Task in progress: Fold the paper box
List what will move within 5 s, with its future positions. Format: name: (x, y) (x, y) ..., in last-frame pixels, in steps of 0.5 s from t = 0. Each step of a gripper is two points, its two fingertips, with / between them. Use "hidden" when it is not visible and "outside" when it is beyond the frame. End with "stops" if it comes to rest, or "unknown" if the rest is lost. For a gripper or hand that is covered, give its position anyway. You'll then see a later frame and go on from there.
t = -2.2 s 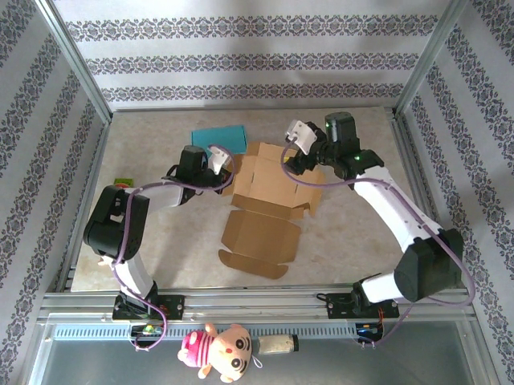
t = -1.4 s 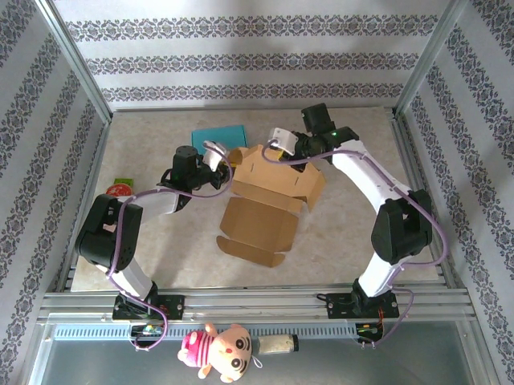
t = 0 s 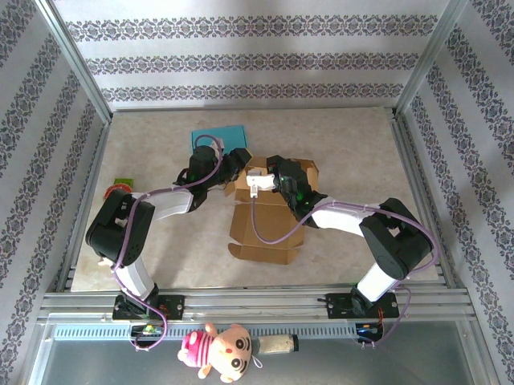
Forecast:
brown cardboard box: (269, 208) (266, 212) (266, 218) (268, 220) (269, 221) (269, 222) (268, 223) (267, 226) (268, 231) (268, 232) (267, 235)
robot's left gripper: (247, 163)/(252, 155) (249, 165)/(253, 162) (252, 166)/(256, 165) (255, 168)/(259, 167) stops
robot's right gripper: (269, 159)/(269, 159) (266, 169)/(267, 159) (284, 153)/(303, 143) (299, 177)/(316, 185) (295, 180)/(305, 188) (292, 180)/(307, 189) (267, 176)/(290, 160) (274, 185)/(289, 175) (270, 188)/(287, 176) (270, 188)/(284, 174) (278, 187)/(284, 178)

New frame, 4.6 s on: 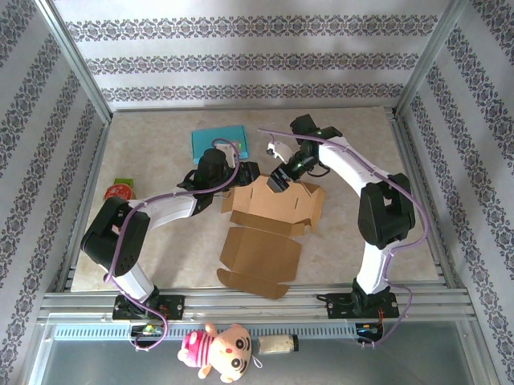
brown cardboard box: (268, 232) (267, 236) (269, 219) (277, 206) (279, 204) stops
robot's left gripper: (255, 169)/(260, 168) (255, 169)/(260, 168) (222, 152)/(241, 152) (209, 170)/(221, 173) (219, 180)/(228, 184) (234, 190)/(243, 191) (240, 190)/(252, 190) (244, 193)/(255, 193) (256, 190)/(261, 191) (267, 194)/(273, 195) (242, 172)/(257, 176)
robot's right gripper: (271, 187)/(283, 175) (279, 185)/(282, 179) (282, 169)/(282, 168) (278, 161)/(278, 160) (277, 160)/(277, 159) (283, 161)/(283, 160) stops

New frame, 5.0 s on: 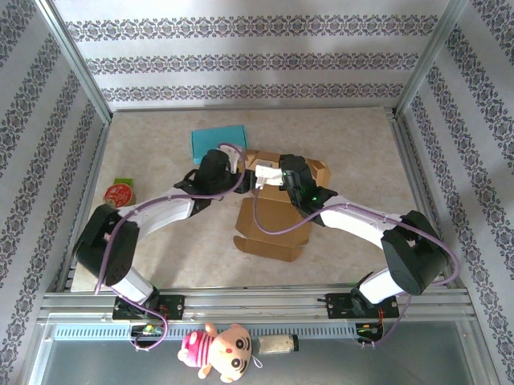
robot's left gripper: (241, 171)/(256, 175) (226, 174)/(236, 176) (253, 186)/(253, 186) (265, 197)/(269, 198) (254, 193)/(264, 197) (222, 164)/(232, 171) (252, 172)/(256, 181) (262, 170)/(269, 182) (265, 173)/(270, 178) (263, 169)/(272, 175) (266, 172)/(268, 173)
robot's right gripper: (283, 159)/(284, 158) (283, 159)/(284, 158) (289, 156)/(289, 155) (286, 160)/(287, 159) (287, 164)/(287, 163) (286, 164)/(286, 163) (286, 164)/(286, 163) (285, 165)/(285, 164) (288, 165)/(288, 164) (285, 167)/(286, 166) (274, 181)/(289, 158)

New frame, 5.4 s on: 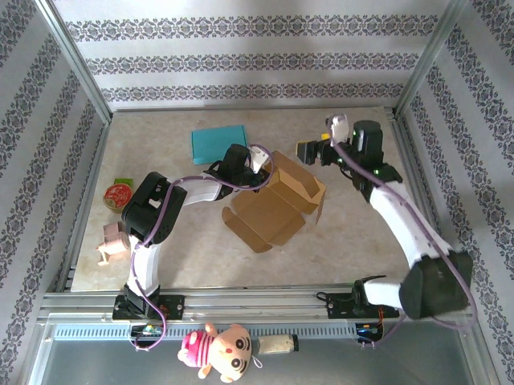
robot's left gripper: (269, 174)/(270, 175) (270, 172)/(276, 177) (275, 170)/(275, 171) (278, 166)/(279, 167) (260, 162)/(261, 163) (251, 172)/(264, 174) (240, 163)/(255, 162) (249, 159)/(263, 156) stops
robot's right gripper: (298, 145)/(320, 138) (283, 164)/(294, 165) (282, 166)/(291, 164) (280, 167)/(289, 166) (287, 153)/(302, 156) (298, 144)/(315, 153) (291, 156)/(308, 166) (291, 157)/(299, 163) (291, 158)/(300, 164) (297, 150)/(315, 159) (296, 194)/(310, 201)

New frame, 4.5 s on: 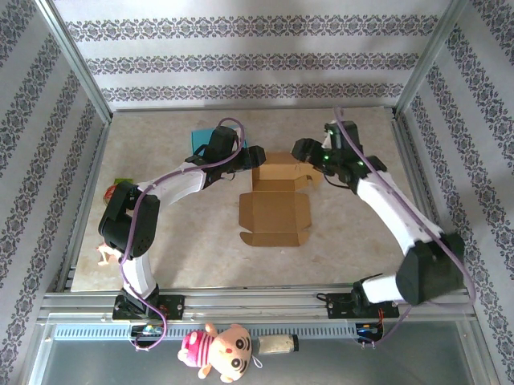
robot's left gripper: (250, 159)/(263, 156) (249, 159)/(263, 155) (250, 159)/(263, 156) (250, 159)/(264, 156) (251, 159)/(264, 156) (250, 159)/(264, 156) (250, 158)/(264, 156) (249, 157)/(262, 154) (243, 155)/(262, 154) (253, 167)/(262, 168) (285, 210)/(285, 210)
robot's right gripper: (296, 150)/(314, 159) (296, 194)/(310, 201) (296, 176)/(309, 184) (287, 174)/(294, 178) (281, 177)/(294, 181) (317, 172)/(340, 179) (311, 172)/(313, 172) (306, 174)/(309, 175) (309, 173)/(310, 173) stops

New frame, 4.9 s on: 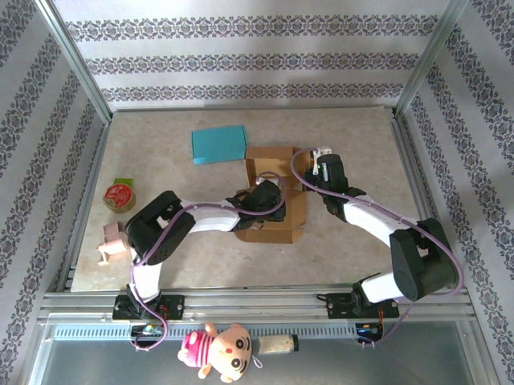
robot's left gripper: (283, 209)/(283, 209) (293, 211)/(293, 211) (295, 211)/(295, 211) (292, 209)/(293, 209) (282, 205)/(285, 205) (286, 214)/(286, 214) (288, 214)/(288, 214) (288, 214)/(289, 214) (280, 207)/(283, 207) (267, 209)/(268, 209) (274, 211)/(274, 211)
robot's right gripper: (310, 170)/(310, 170) (308, 173)/(309, 173) (305, 179)/(308, 180) (306, 196)/(308, 196) (308, 195)/(308, 195) (305, 192)/(306, 192) (300, 193)/(301, 193) (296, 197)/(296, 197) (296, 196)/(296, 197) stops

